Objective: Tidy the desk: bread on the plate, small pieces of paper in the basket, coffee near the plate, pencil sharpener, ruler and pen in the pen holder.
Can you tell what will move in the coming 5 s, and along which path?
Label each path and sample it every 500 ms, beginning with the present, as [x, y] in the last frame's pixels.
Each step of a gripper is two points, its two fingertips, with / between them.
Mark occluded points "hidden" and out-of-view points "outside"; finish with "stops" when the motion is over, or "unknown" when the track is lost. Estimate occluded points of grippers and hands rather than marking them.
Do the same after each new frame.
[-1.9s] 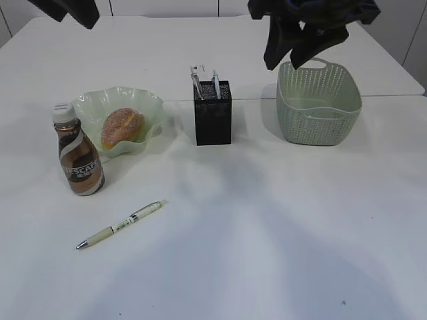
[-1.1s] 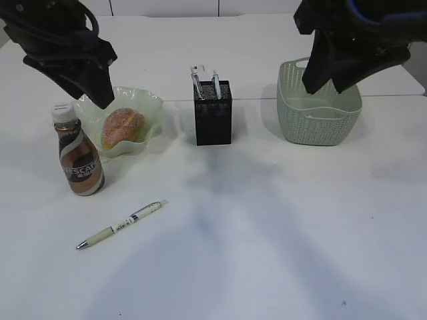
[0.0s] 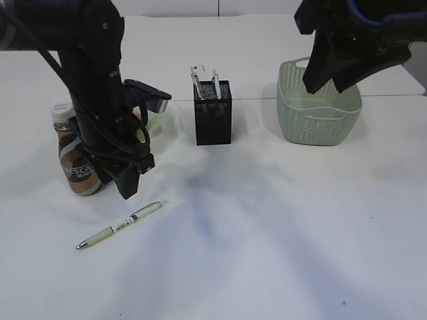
robot's left gripper: [112, 181]/[130, 192] [112, 197]/[132, 210] [122, 189]/[139, 203] [128, 198]/[145, 211] [123, 205]/[139, 219] [121, 205]/[136, 219] [119, 206]/[135, 219] [121, 206]/[137, 218] [121, 213]/[137, 226] [121, 218]/[136, 231] [122, 220]/[136, 232]

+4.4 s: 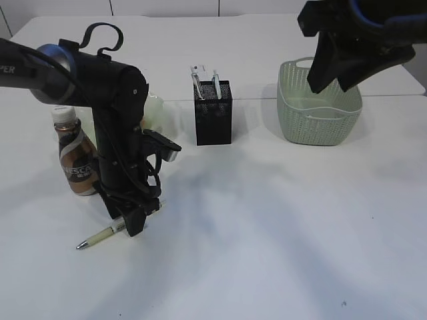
cream ballpoint pen: [122, 225] [124, 225] [125, 225] [129, 224] [138, 216] [144, 209] [147, 203] [147, 202] [150, 194] [155, 165] [171, 116]
robot's left gripper: [121, 217]/[136, 230] [121, 219]/[137, 232] [126, 223]/[132, 229] [133, 226]/[136, 228] [143, 218]/[146, 220] [150, 204]/[153, 206] [152, 199]/[155, 201] [152, 199]/[155, 201] [155, 195]/[158, 197] [155, 170]/[159, 172] [172, 114]/[175, 115]
robot's right gripper: [312, 84]/[339, 83] [313, 84]/[339, 83] [314, 84]/[340, 83] [314, 84]/[340, 83] [314, 84]/[340, 83] [322, 82]/[348, 79] [330, 83]/[356, 79] [327, 83]/[359, 79] [331, 82]/[370, 75] stops

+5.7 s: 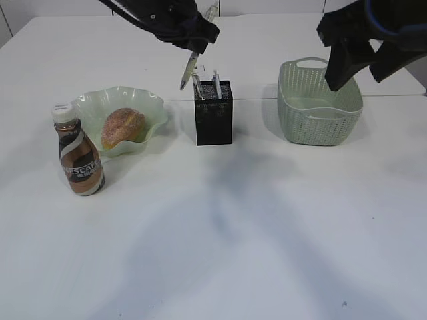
cream ballpoint pen: [199, 45] [212, 13] [220, 15] [222, 31] [221, 52] [221, 68] [221, 75] [221, 90] [221, 104] stops
robot's left gripper: [198, 46]/[202, 47] [210, 12]/[214, 13] [218, 14]/[222, 15] [220, 33]/[224, 34] [221, 53]/[225, 54] [222, 56]/[225, 57] [221, 67]/[225, 68] [219, 70]/[227, 72] [215, 63]/[226, 67] [180, 46]/[199, 51] [117, 11]/[142, 15]

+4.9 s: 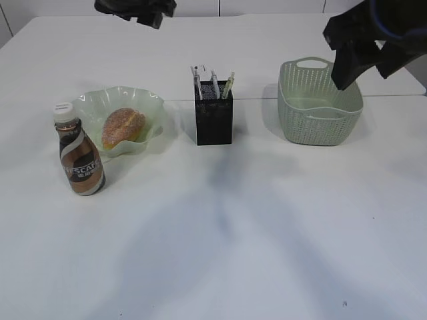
robot's left gripper: [135, 15]/[159, 21] outside outside outside stops
robot's right gripper: [340, 81]/[379, 71] [360, 49]/[401, 40] [411, 19]/outside outside outside outside stops

